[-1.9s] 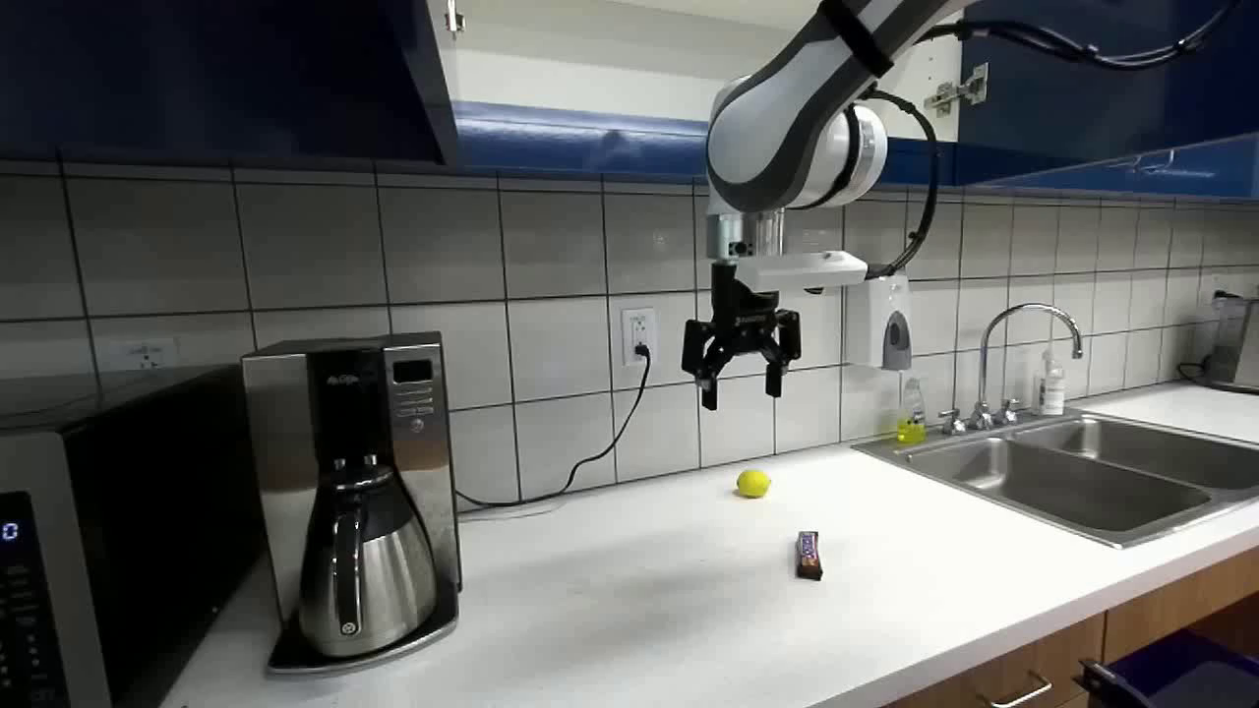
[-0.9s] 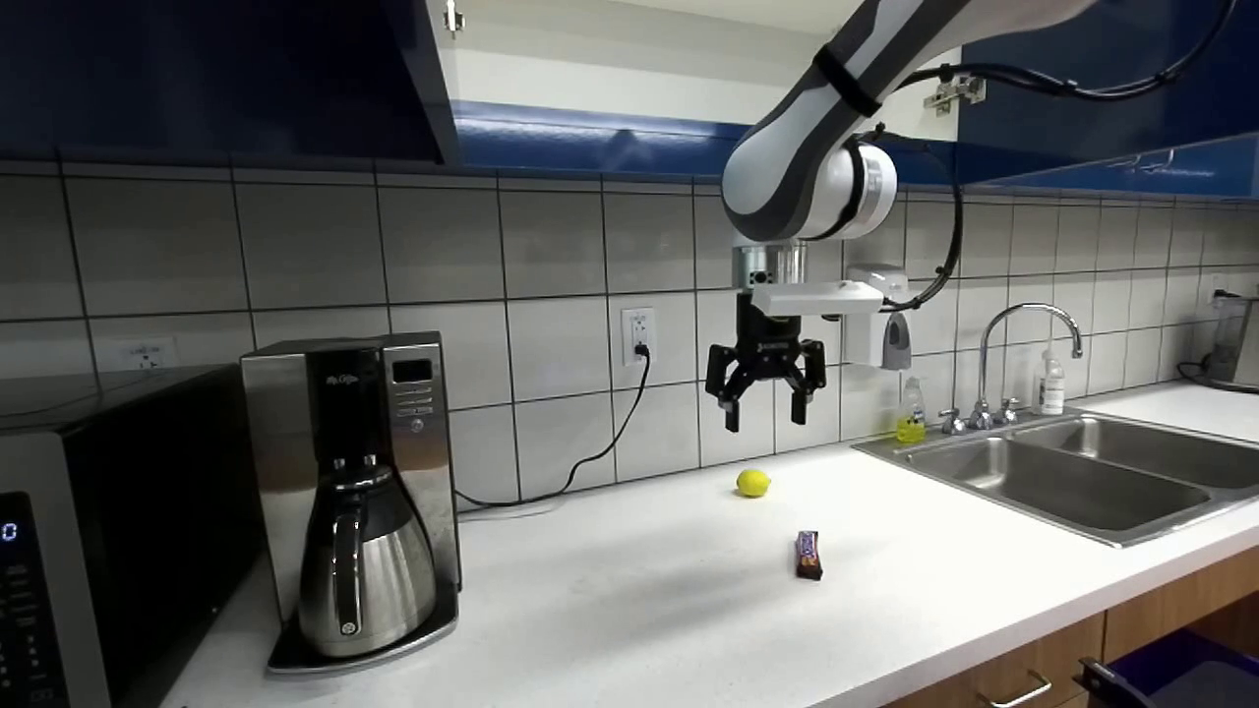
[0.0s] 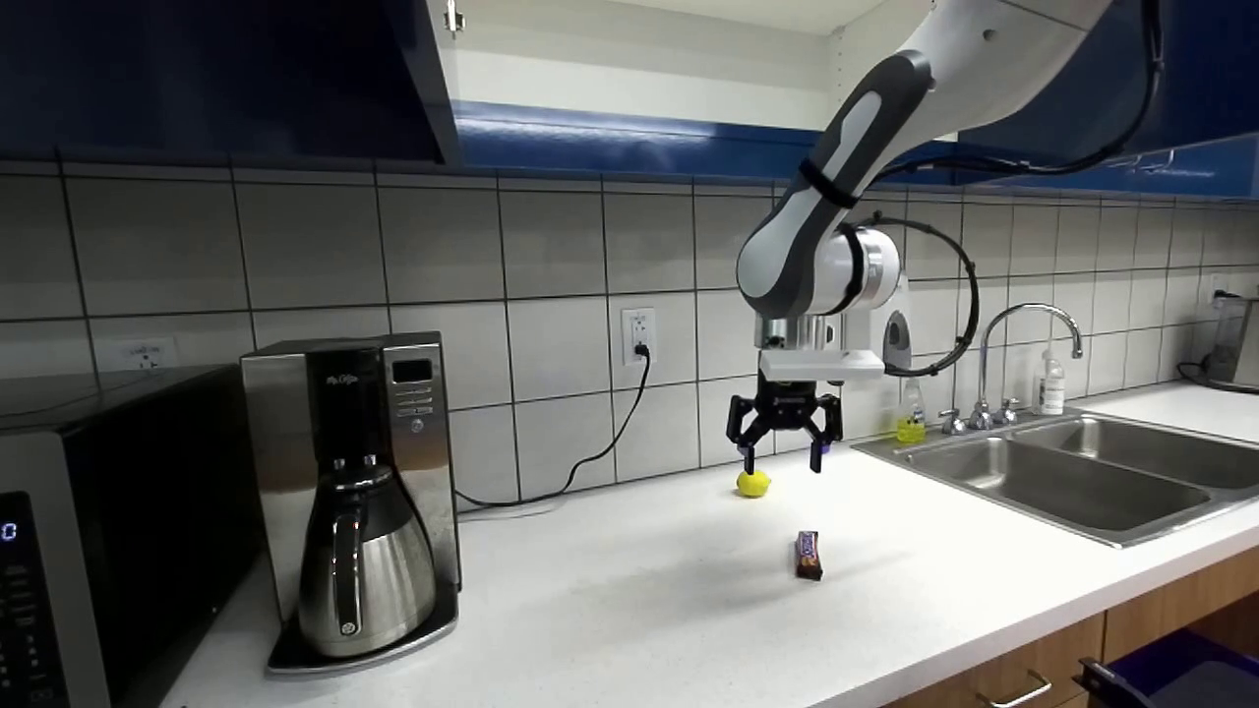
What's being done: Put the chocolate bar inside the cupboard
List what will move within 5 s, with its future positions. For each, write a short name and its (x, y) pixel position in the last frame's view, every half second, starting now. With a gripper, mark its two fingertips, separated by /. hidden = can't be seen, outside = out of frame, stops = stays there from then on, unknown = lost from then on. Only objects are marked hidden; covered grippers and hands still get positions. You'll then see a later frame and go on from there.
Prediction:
chocolate bar: (809, 555) (809, 555) (809, 555) (809, 555) (809, 555) (809, 555) (809, 555) (809, 555) (800, 553) (789, 550) (781, 536)
gripper: (812, 470)/(753, 473) (819, 502)/(760, 505) (823, 522)/(764, 521) (845, 530)/(785, 526) (854, 535)/(793, 530) (837, 539)/(778, 535) (833, 546)/(774, 542) (828, 552)/(770, 548) (816, 556)/(776, 554) (802, 554)/(784, 553) (794, 544)/(777, 543)

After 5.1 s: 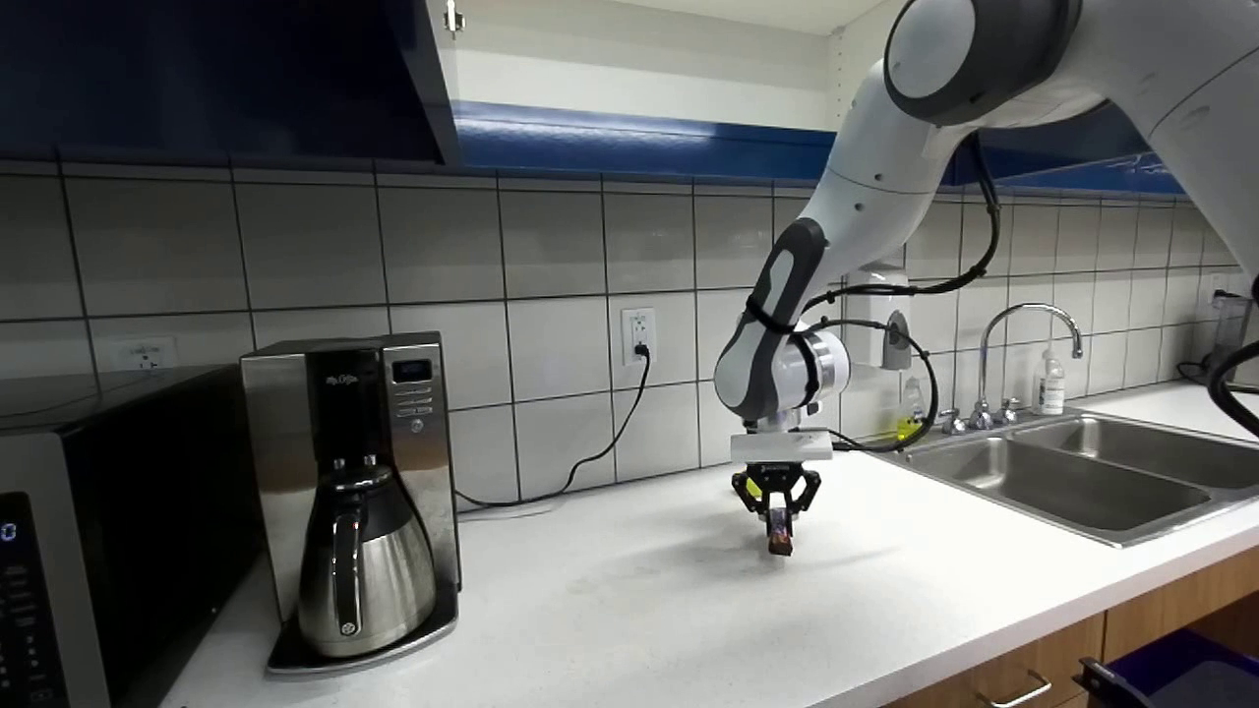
chocolate bar: (779, 531) (768, 516) (783, 517) (799, 491) (801, 401) (801, 280) (798, 154) (781, 74) (750, 67) (730, 76) (718, 90)
gripper: (789, 535)/(773, 536) (773, 515)/(757, 519) (783, 516)/(767, 522) (798, 493)/(782, 501) (798, 399)/(781, 405) (801, 271)/(783, 274) (802, 141)/(782, 142) (783, 68)/(763, 67) (750, 60)/(732, 60) (730, 72)/(713, 72) (722, 89)/(706, 90)

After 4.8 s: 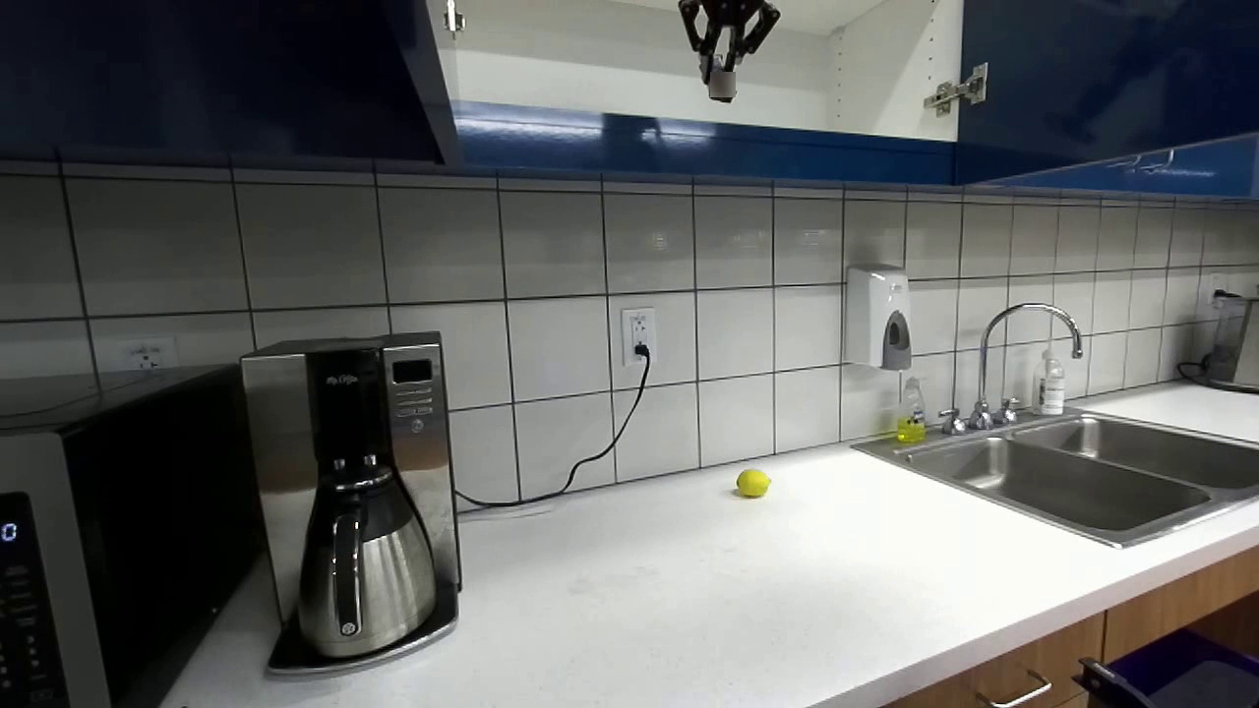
chocolate bar: (722, 85) (711, 98) (701, 113) hidden hidden hidden hidden hidden hidden hidden hidden
gripper: (725, 82)/(708, 82) (715, 100)/(699, 101) (706, 113)/(691, 113) (707, 120)/(689, 121) (721, 119)/(675, 120) (721, 108)/(669, 109) (723, 85)/(668, 83) (743, 67)/(684, 63) (780, 103)/(717, 99) (815, 194)/(749, 192) (840, 286)/(777, 291)

